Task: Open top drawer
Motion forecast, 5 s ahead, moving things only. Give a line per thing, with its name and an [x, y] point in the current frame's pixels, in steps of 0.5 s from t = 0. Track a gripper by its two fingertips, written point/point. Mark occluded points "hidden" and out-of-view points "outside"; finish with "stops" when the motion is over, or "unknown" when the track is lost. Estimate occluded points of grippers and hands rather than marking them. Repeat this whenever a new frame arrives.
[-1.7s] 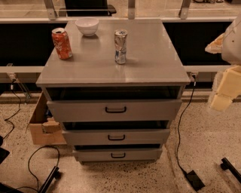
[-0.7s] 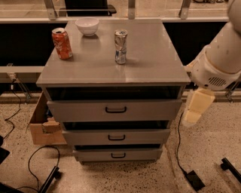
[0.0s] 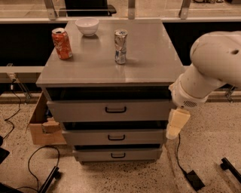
grey drawer with black handle: [114, 104] [114, 104] [114, 104] [114, 104] [114, 104] [114, 104] [114, 107] [114, 110] [114, 112] stops
robot gripper with yellow fingers: [171, 138]/[170, 129] [166, 139]/[165, 130] [161, 139]/[160, 130] [160, 137]/[159, 127] [158, 135]/[157, 124] [155, 133]/[154, 121] [152, 131]/[152, 121] [151, 128]/[152, 120] [152, 134]/[152, 124] [153, 143]/[153, 130] [153, 144]/[153, 131]

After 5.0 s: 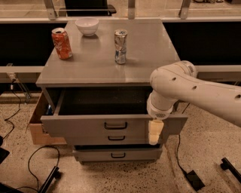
grey drawer with black handle: [114, 113] [114, 116] [114, 120] [114, 124] [114, 124] [114, 123] [114, 123] [114, 126] [114, 135] [114, 142] [114, 142]
robot gripper with yellow fingers: [153, 144]/[153, 131] [150, 149]/[151, 137] [150, 142]/[151, 135] [150, 147]/[151, 139] [150, 154]/[151, 143] [150, 162]/[151, 149] [151, 170]/[151, 156] [150, 182]/[151, 169] [150, 176]/[151, 167] [153, 191]/[153, 184] [153, 191]/[153, 186]

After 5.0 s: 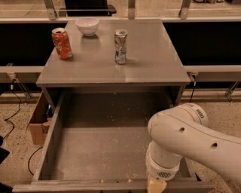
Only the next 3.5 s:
robot gripper with yellow fingers: [153, 191]/[153, 186] [157, 191]/[158, 191] [159, 191]/[159, 191] [159, 191]/[159, 191] [159, 191]/[159, 191] [171, 191]/[169, 191] [199, 181]/[196, 176] [221, 169]/[217, 159]

